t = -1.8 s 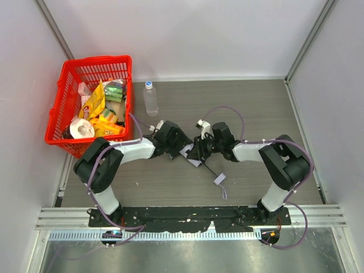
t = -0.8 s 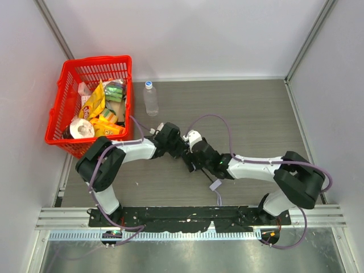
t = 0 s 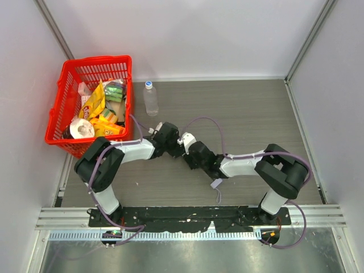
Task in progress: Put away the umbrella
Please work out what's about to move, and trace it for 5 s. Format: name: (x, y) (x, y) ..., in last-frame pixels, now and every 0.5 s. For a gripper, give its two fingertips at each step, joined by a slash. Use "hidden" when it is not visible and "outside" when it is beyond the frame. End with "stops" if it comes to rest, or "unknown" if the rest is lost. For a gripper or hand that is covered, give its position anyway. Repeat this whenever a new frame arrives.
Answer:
lavender folding umbrella: (193, 159) (195, 160) (194, 161) (194, 163) (193, 162) (193, 157) (192, 152) (193, 146) (196, 138) stops
robot's left gripper: (184, 152)/(189, 147) (184, 156)/(194, 147) (189, 152)/(193, 149) (187, 156)/(191, 152) (186, 157)/(190, 153) (185, 157)/(189, 152) (188, 157)/(192, 152) (184, 138)/(197, 130) (173, 121)/(184, 119) (180, 137)/(190, 123) (188, 145)/(192, 125)
robot's right gripper: (188, 159)/(194, 154) (190, 161)/(194, 158) (188, 161)/(193, 159) (186, 157)/(200, 150) (187, 162)/(196, 156) (187, 162)/(197, 155) (191, 162)/(196, 158) (196, 149)/(202, 143) (198, 141)/(204, 134) (196, 138)/(201, 131) (196, 140)/(200, 132)

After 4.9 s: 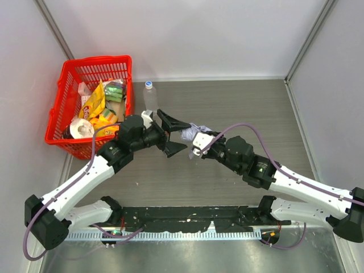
lavender folding umbrella: (198, 136) (198, 136) (199, 136) (200, 135) (200, 135) (201, 134) (202, 133) (201, 127) (199, 118) (199, 111) (197, 107)
robot's left gripper: (186, 145)/(190, 125) (193, 139)/(194, 124) (193, 135)/(194, 132) (187, 136)/(189, 124) (190, 134)/(191, 125) (190, 133)/(192, 123) (192, 131)/(193, 127) (191, 130)/(192, 127) (182, 116)/(183, 114) (182, 108)/(183, 108) (180, 109)/(181, 110)
robot's right gripper: (196, 139)/(201, 132) (196, 138)/(200, 131) (198, 139)/(202, 131) (199, 138)/(203, 129) (198, 137)/(202, 129) (198, 137)/(203, 128) (199, 137)/(203, 129) (199, 139)/(207, 127) (205, 147)/(220, 133) (196, 146)/(212, 137) (191, 120)/(200, 117)

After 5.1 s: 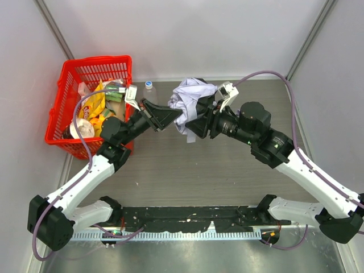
lavender folding umbrella: (196, 106) (195, 108) (195, 109) (194, 109) (193, 112) (193, 122) (188, 125) (181, 125) (177, 123) (176, 119) (178, 116)
robot's left gripper: (180, 109)/(181, 110) (178, 106)/(180, 107) (178, 107)/(180, 109) (176, 110)/(178, 111) (173, 113)/(174, 115) (174, 124)/(176, 126) (170, 127)/(172, 130) (167, 127)/(170, 130) (163, 124)/(167, 126) (161, 123)/(164, 126) (157, 122)/(160, 125)
robot's right gripper: (186, 124)/(193, 120) (194, 137)/(194, 137) (196, 144)/(196, 144) (195, 147)/(195, 147) (202, 163)/(202, 163) (199, 143)/(199, 143) (205, 139)/(205, 139) (217, 140)/(217, 140) (209, 161)/(209, 161) (191, 165)/(191, 165) (190, 165)/(190, 165)

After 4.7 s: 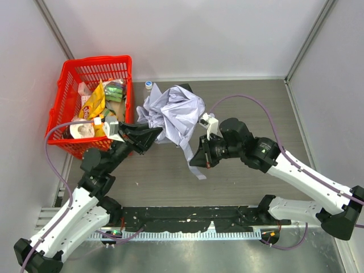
lavender folding umbrella: (175, 116) (181, 116) (184, 117) (183, 119) (181, 121) (179, 124) (181, 123) (187, 117) (193, 109) (196, 103) (196, 99)
robot's left gripper: (157, 123)/(160, 126) (160, 119)/(162, 121) (160, 118)/(162, 120) (163, 124)/(166, 126) (164, 126)/(167, 128) (166, 126)/(169, 129) (169, 127)/(171, 128) (172, 122)/(175, 123) (175, 112)/(176, 113) (174, 103)/(174, 104) (173, 101)/(173, 101)
robot's right gripper: (191, 163)/(191, 163) (183, 168)/(183, 168) (188, 169)/(188, 169) (190, 170)/(190, 170) (191, 166)/(191, 166) (189, 160)/(189, 160) (182, 154)/(182, 154) (159, 165)/(167, 159) (204, 140)/(215, 134) (197, 151)/(207, 142) (186, 146)/(191, 138)

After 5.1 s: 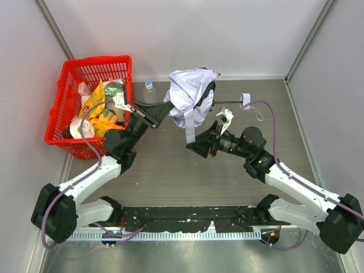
lavender folding umbrella: (196, 99) (197, 99) (196, 99) (191, 100) (179, 104) (190, 117) (201, 130) (209, 136) (209, 139) (205, 138) (193, 122)
robot's left gripper: (173, 101)/(173, 101) (174, 101)/(173, 102) (172, 101)/(172, 101) (171, 102)/(172, 104) (171, 106)/(175, 108) (183, 114)/(187, 115) (198, 121)/(201, 121) (196, 133)/(198, 135) (192, 136)/(194, 140) (189, 139)/(191, 142) (179, 123)/(182, 126)
robot's right gripper: (187, 145)/(190, 140) (188, 145)/(188, 145) (190, 150)/(190, 150) (201, 145)/(201, 145) (215, 130)/(215, 130) (183, 135)/(183, 135) (176, 142)/(176, 142) (190, 124)/(190, 124) (187, 134)/(187, 134) (190, 135)/(190, 135) (219, 126)/(219, 126)

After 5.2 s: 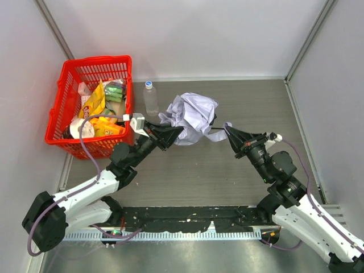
lavender folding umbrella: (192, 119) (185, 118) (177, 116) (172, 115) (171, 113) (172, 112) (187, 109) (194, 97) (191, 99) (189, 111) (187, 125)
robot's left gripper: (179, 124)/(182, 126) (175, 121)/(178, 123) (168, 118)/(172, 119) (163, 117)/(167, 117) (161, 114)/(165, 114) (163, 115)/(167, 115) (175, 111)/(179, 112) (175, 98)/(178, 99) (166, 103)/(167, 105) (172, 115)/(175, 118) (177, 133)/(180, 137)
robot's right gripper: (225, 127)/(225, 127) (209, 140)/(218, 138) (197, 131)/(210, 119) (186, 125)/(202, 117) (190, 124)/(205, 118) (202, 113)/(202, 113) (189, 129)/(189, 129) (192, 150)/(192, 150) (205, 136)/(205, 136) (208, 133)/(208, 133) (222, 126)/(222, 126)

